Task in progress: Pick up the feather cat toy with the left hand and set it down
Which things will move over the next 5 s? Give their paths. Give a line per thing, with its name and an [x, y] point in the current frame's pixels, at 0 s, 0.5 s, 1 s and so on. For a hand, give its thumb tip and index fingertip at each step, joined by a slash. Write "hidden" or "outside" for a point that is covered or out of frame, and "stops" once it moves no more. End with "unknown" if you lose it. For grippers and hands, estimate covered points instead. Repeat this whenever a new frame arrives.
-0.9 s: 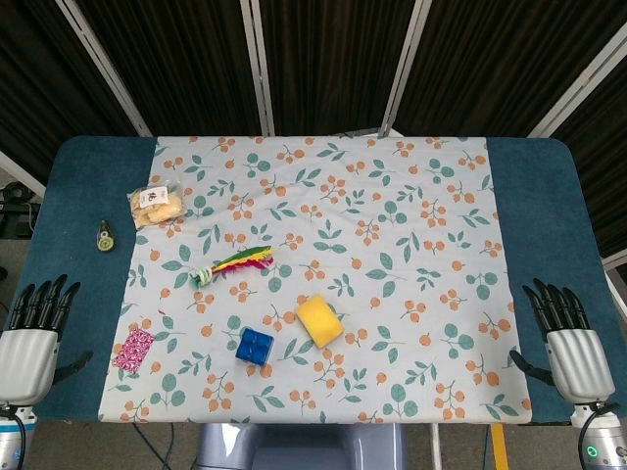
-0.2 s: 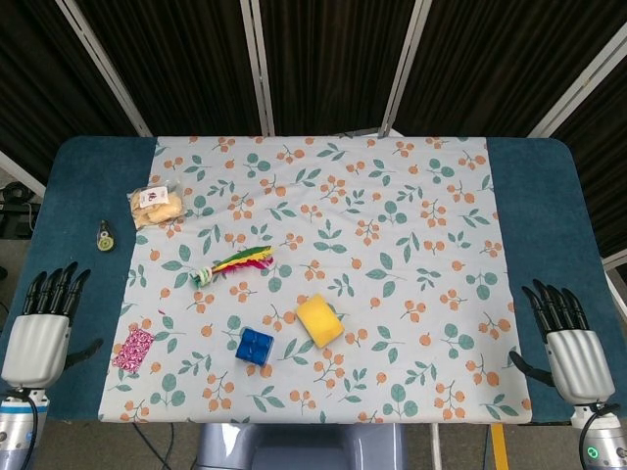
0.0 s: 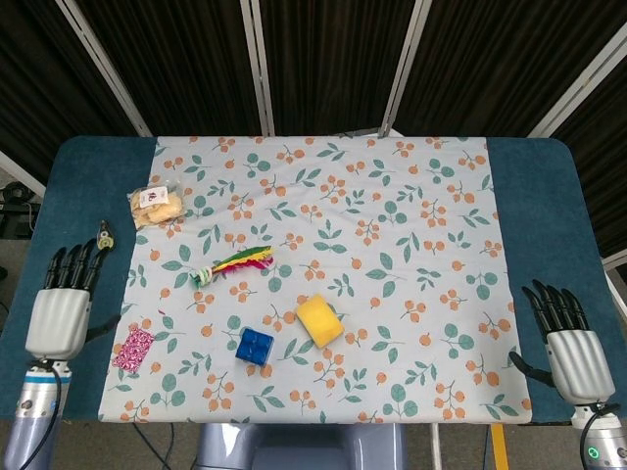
left robot hand: [120, 316]/[108, 248] [190, 280]/[190, 234] [229, 267]/[230, 241] [243, 263]/[244, 245] [248, 265]/[249, 249] [249, 264]/[250, 251] [245, 261]/[245, 250] [243, 259]/[243, 250] [245, 257]/[246, 249] [236, 260]/[237, 247] [218, 273]/[218, 257]

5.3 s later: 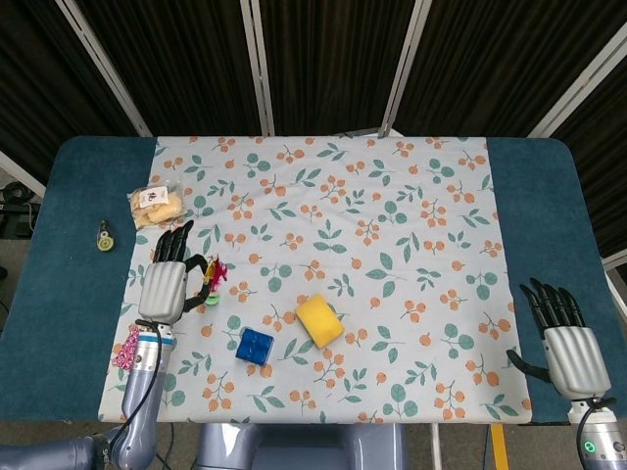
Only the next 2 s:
multicolored feather cat toy: [214, 279] [218, 279] [224, 288] [218, 294] [214, 299]
left robot hand: [207, 285]/[206, 273] [215, 285]/[214, 277] [217, 292]/[215, 280] [218, 301]/[213, 263] [164, 322]/[156, 260]

